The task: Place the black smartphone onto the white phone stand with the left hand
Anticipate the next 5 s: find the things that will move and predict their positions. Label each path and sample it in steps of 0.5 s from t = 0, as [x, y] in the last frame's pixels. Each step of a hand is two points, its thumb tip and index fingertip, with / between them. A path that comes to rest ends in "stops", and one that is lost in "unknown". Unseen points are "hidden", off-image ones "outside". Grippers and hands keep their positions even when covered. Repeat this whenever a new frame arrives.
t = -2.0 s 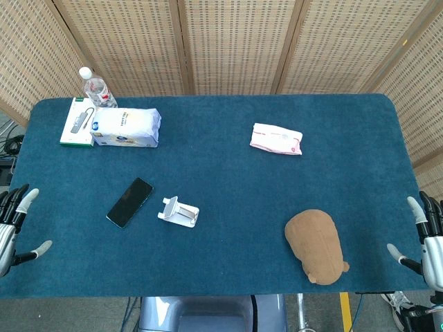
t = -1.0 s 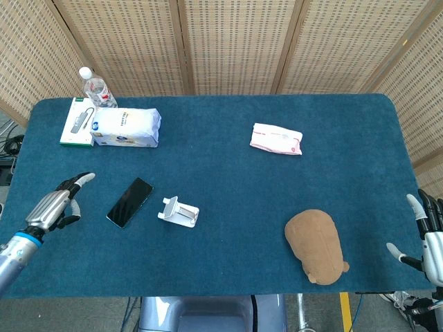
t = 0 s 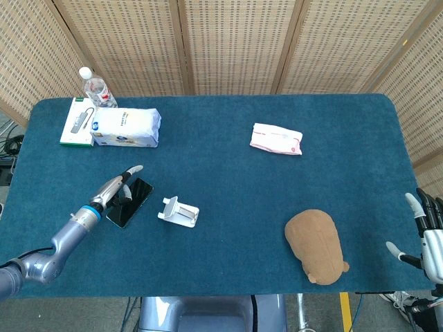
black smartphone: [129, 203] [131, 204] [134, 209] [136, 217] stops
left robot hand: [125, 186]/[143, 167] [133, 190]/[150, 172] [144, 201]/[163, 185] [152, 216]/[172, 199] [153, 215]/[167, 190] [136, 226]/[146, 182] [137, 231]/[145, 191] [147, 231]/[152, 193] [153, 232]/[156, 196] [152, 234]/[153, 200] [150, 233]/[150, 202]

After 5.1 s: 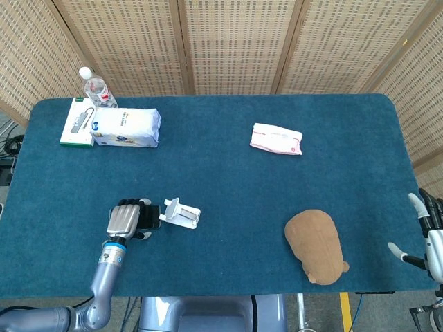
black smartphone: [135, 218] [135, 218] [135, 217] [133, 212] [135, 202] [150, 202] [166, 204] [173, 207] stops
left robot hand: [150, 233]/[150, 203] [150, 232]/[149, 204] [148, 230]/[147, 206] [146, 224]/[143, 200] [146, 214]/[143, 189] [158, 216]/[159, 189] [171, 219]/[175, 192] [177, 222]/[181, 195] [176, 223]/[181, 196] [175, 223]/[176, 187] [169, 223]/[164, 172]

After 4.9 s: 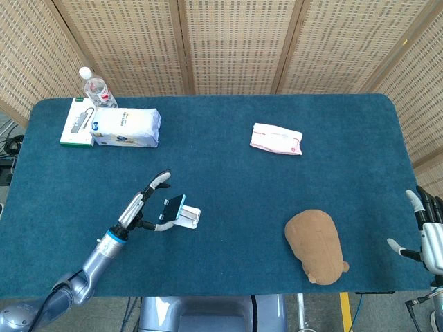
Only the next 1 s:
left robot hand: [174, 224]/[170, 174] [149, 219]/[143, 166] [97, 221]/[99, 167]

